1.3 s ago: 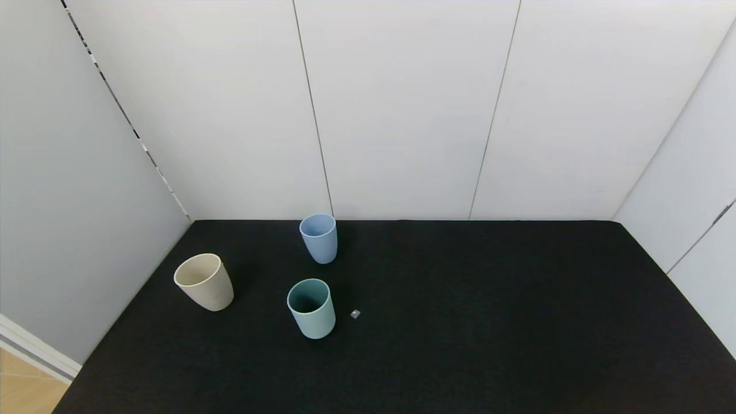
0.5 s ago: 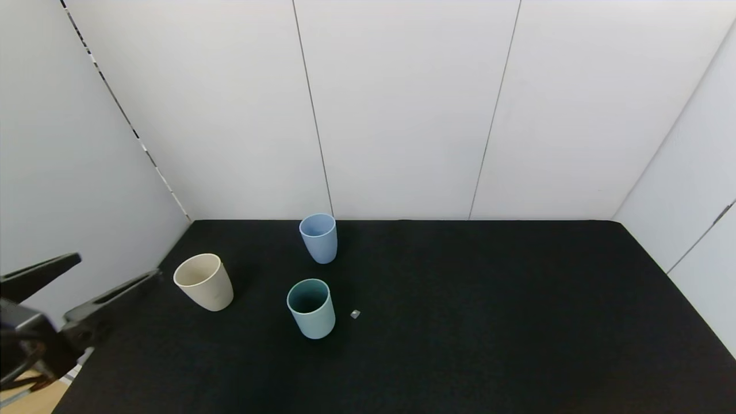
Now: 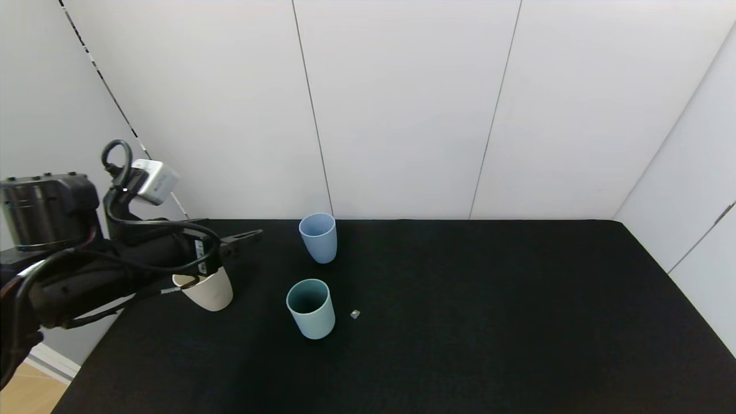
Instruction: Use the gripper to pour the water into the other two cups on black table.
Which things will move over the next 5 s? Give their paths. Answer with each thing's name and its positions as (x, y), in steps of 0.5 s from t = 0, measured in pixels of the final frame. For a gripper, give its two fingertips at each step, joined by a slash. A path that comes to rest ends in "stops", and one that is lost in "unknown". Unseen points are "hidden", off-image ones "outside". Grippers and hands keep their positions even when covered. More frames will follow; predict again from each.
light blue cup: (319, 238) (319, 238) (319, 238) (319, 238) (319, 238) (319, 238) (319, 238) (318, 236) (317, 235) (306, 221) (284, 209)
robot's left gripper: (209, 225)/(259, 236) (244, 236)/(286, 247) (265, 240)/(302, 253) (283, 238)/(318, 251) (291, 234)/(325, 247) (299, 229)/(332, 241) (301, 225)/(334, 238) (305, 226)/(333, 236) (307, 226)/(331, 235) (298, 211)/(323, 219) (271, 192)/(299, 201)

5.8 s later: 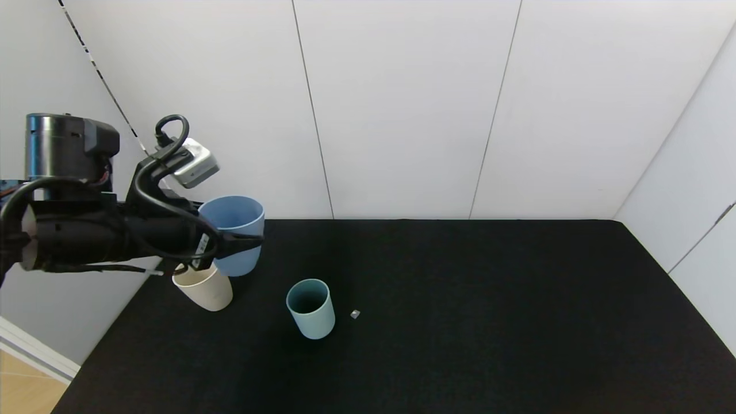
light blue cup: (232, 235) (239, 254) (245, 273) (252, 287) (258, 289) (258, 288) (259, 287) (259, 286) (259, 286) (217, 273) (140, 270)
robot's left gripper: (224, 218)/(254, 242) (216, 240)/(243, 272) (242, 259)/(263, 293) (247, 264)/(265, 301) (253, 263)/(265, 302) (258, 259)/(266, 299) (258, 260)/(263, 301) (258, 260)/(263, 301) (257, 262)/(269, 302) (214, 251)/(235, 287) (125, 246)/(153, 280)

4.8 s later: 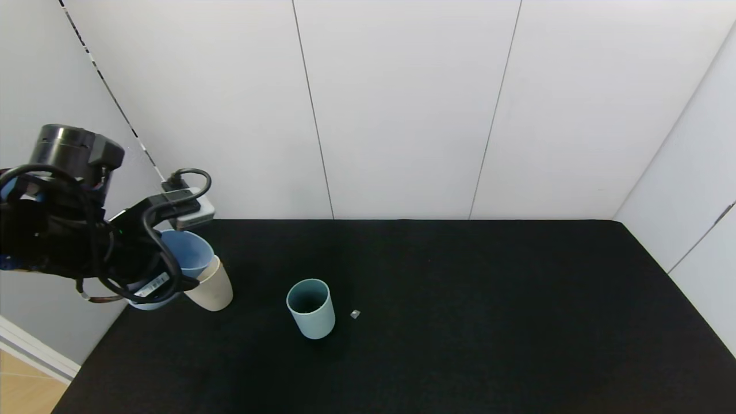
light blue cup: (170, 268) (117, 276) (111, 288) (128, 289) (130, 281) (131, 277) (132, 274) (135, 273) (139, 276) (145, 281) (170, 274)
robot's left gripper: (160, 245)/(185, 279) (96, 256)/(128, 288) (105, 266)/(133, 298) (123, 265)/(147, 297) (128, 257)/(150, 289) (131, 253)/(150, 285) (133, 251)/(150, 284) (136, 249)/(152, 283) (137, 253)/(155, 286) (143, 260)/(165, 290) (150, 250)/(178, 278)

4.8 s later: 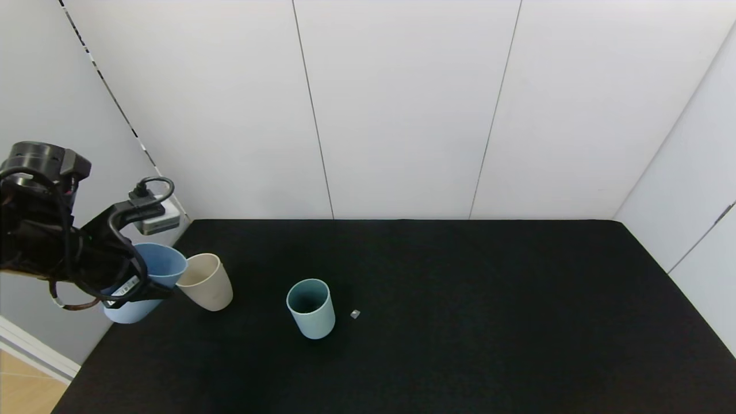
light blue cup: (146, 281) (206, 263) (302, 233) (379, 218) (419, 226) (432, 241) (435, 252) (437, 261) (436, 265) stops
robot's left gripper: (140, 260)/(165, 289) (195, 238)/(225, 266) (295, 205)/(329, 228) (368, 198)/(406, 213) (403, 211)/(439, 222) (410, 227)/(443, 237) (419, 237)/(451, 247) (420, 246)/(451, 256) (419, 252)/(449, 262) (416, 252)/(448, 263) (413, 250)/(452, 262)

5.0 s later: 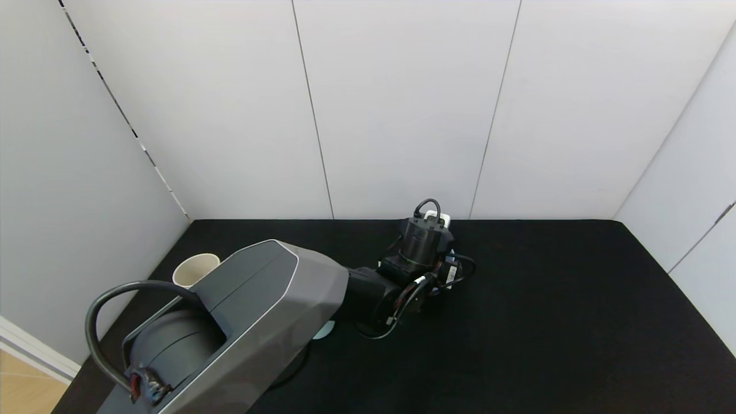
robot's left gripper: (413, 250)/(452, 262) (401, 231)/(444, 244) (377, 213)/(425, 225) (333, 183)/(391, 195) (259, 170)/(331, 185) (187, 185)/(267, 205) (102, 221)/(183, 242) (10, 315)/(101, 338) outside outside outside

